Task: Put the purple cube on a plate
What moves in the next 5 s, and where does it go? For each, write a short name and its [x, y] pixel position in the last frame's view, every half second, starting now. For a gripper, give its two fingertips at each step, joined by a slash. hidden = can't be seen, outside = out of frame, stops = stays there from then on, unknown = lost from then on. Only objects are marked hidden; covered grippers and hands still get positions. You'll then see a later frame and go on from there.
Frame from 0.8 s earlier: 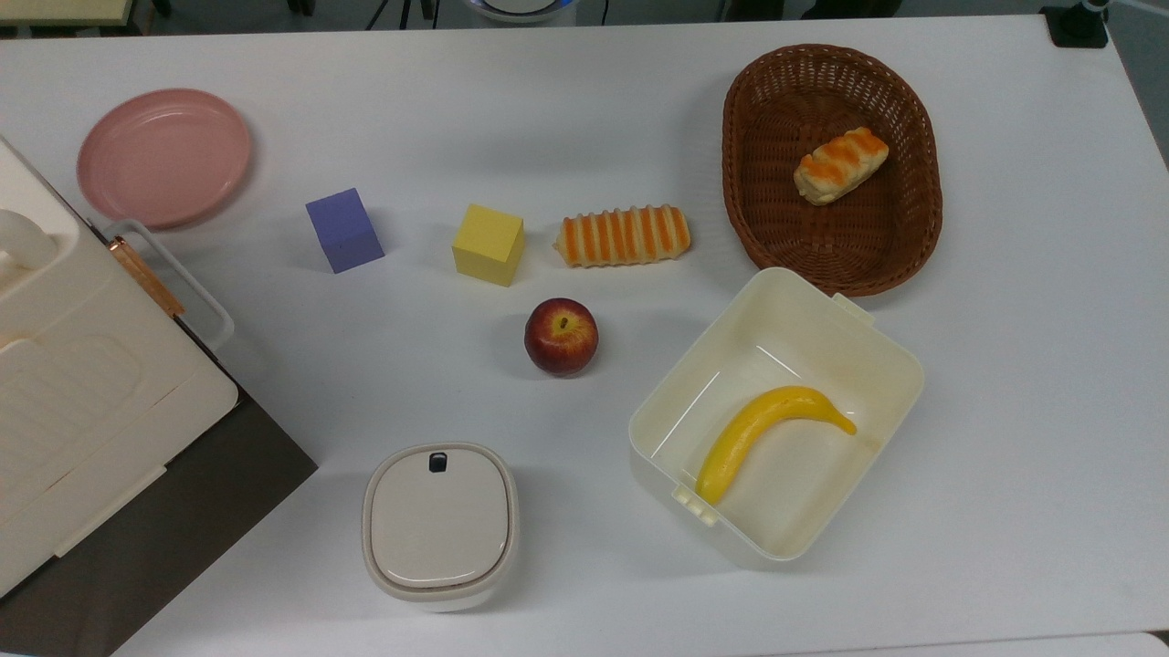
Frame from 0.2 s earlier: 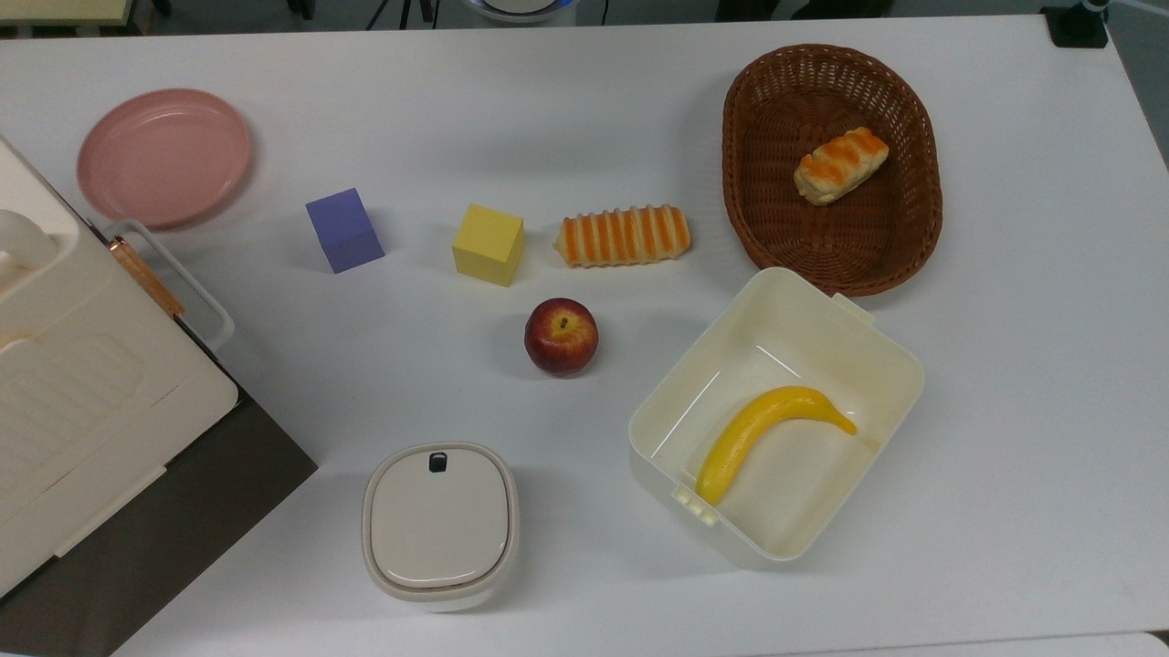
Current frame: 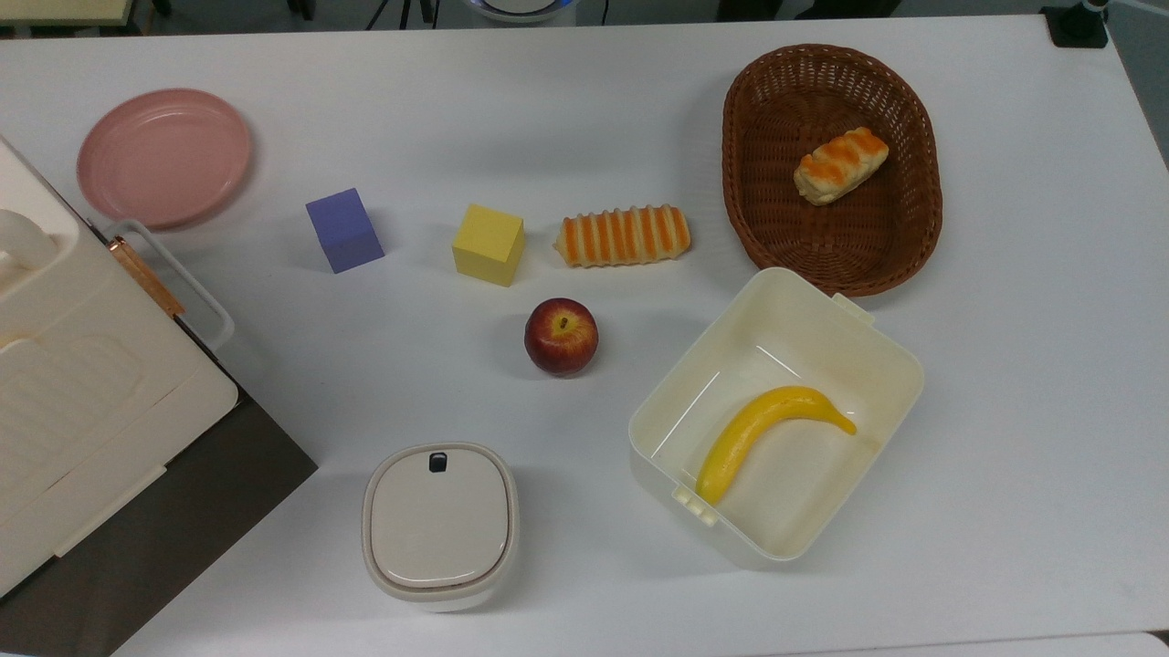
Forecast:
gripper: [310, 7]/[417, 8] [292, 27]/[392, 31] [263, 87]/[354, 96] [289, 160]/[371, 168] [290, 207]/[369, 207] [296, 224]/[372, 204] [311, 229]/[367, 213] [278, 197]/[337, 183] [224, 172]/[292, 156] [269, 197]/[344, 172] [312, 237]/[380, 213]

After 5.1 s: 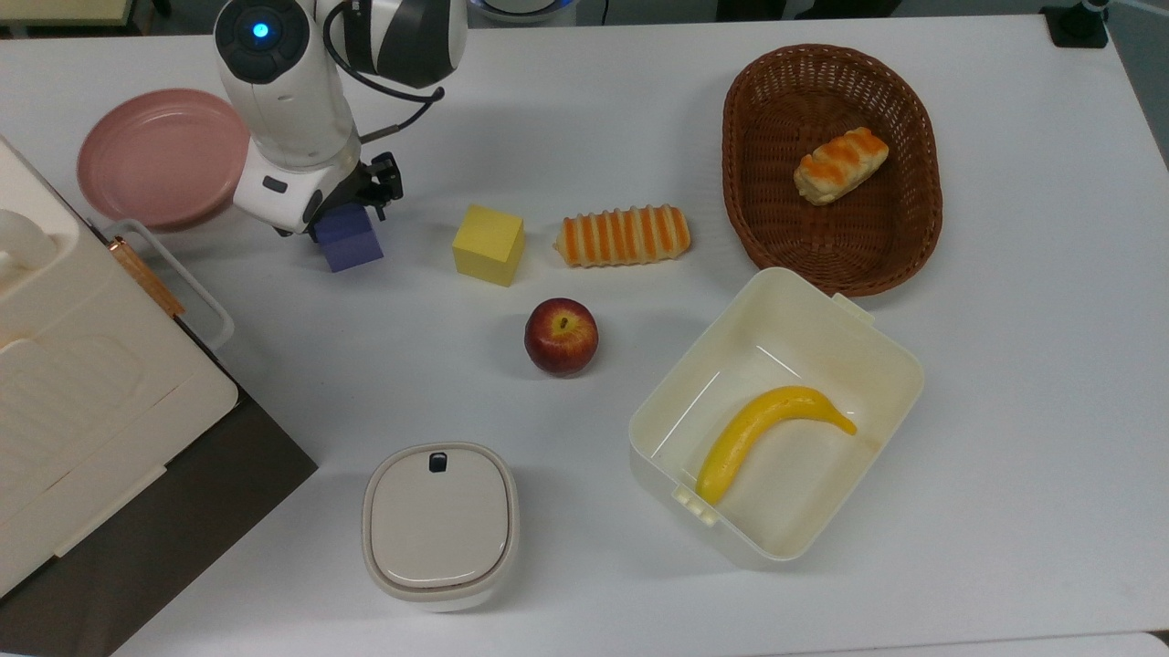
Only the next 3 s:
purple cube: [345, 230] [327, 224] [232, 181] [194, 170] [170, 162] stops
gripper: [316, 237]/[377, 216] [306, 230]/[352, 217] [208, 183]/[256, 173] [145, 145]/[197, 135] [116, 143]/[195, 129] [189, 185]/[274, 183] [319, 142]/[412, 152]

